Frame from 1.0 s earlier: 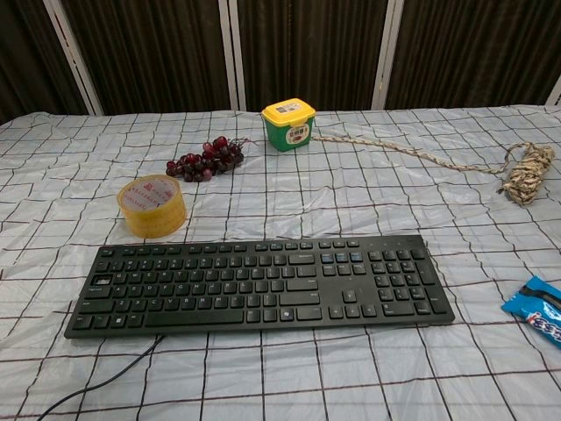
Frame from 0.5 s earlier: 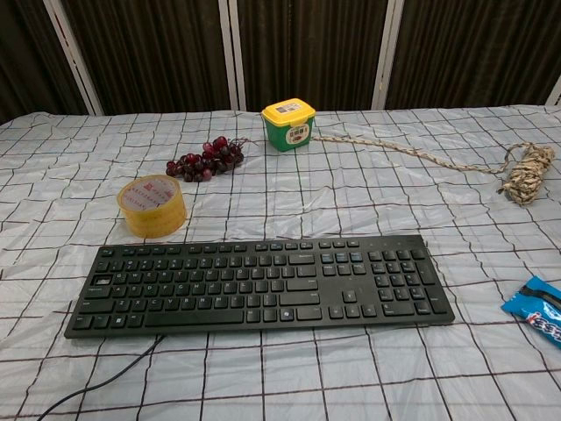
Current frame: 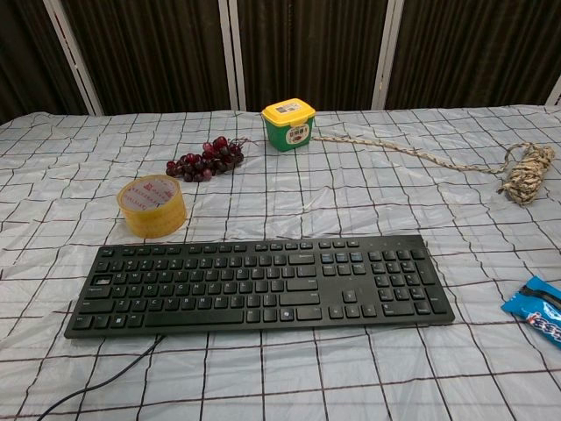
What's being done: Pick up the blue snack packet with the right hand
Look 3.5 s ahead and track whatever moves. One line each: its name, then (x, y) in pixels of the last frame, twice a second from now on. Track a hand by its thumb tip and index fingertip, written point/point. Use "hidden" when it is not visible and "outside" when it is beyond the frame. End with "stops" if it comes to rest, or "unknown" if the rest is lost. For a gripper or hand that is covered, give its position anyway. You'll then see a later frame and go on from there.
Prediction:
right robot hand: outside outside (507, 295)/(465, 242) (497, 301)/(457, 254) (479, 306)/(444, 264) (467, 313)/(434, 273) (464, 317)/(431, 276) (476, 251)/(444, 197)

